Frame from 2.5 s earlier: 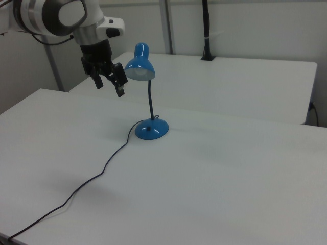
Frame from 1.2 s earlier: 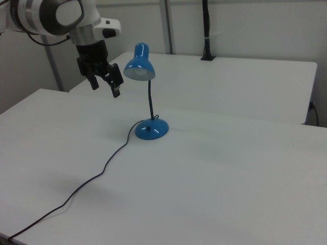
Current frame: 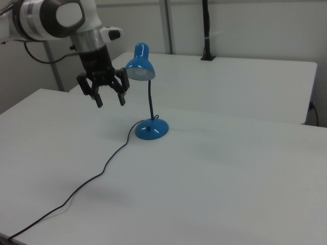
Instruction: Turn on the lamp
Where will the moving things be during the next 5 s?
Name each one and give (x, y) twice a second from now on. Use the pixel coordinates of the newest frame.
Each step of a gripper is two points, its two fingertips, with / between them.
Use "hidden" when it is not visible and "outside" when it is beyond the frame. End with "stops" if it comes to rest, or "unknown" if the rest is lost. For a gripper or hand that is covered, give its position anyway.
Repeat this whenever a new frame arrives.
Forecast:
gripper: (123, 104)/(102, 106) (119, 122)/(119, 122) (138, 134)/(138, 134) (154, 131)/(153, 131) (149, 122)/(149, 122) (147, 109)/(147, 109) (144, 116)/(144, 116) (145, 121)/(145, 121) (149, 125)/(148, 125) stops

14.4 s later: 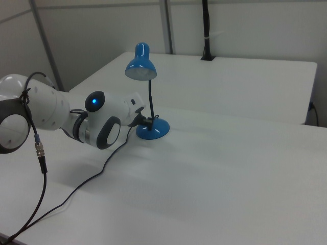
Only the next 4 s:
gripper: (149, 124)/(149, 124) (150, 125)/(150, 125) (151, 122)/(150, 122) (136, 124)/(133, 124) (121, 124)/(101, 120) (114, 101)/(92, 95) (127, 94)/(105, 90) stops

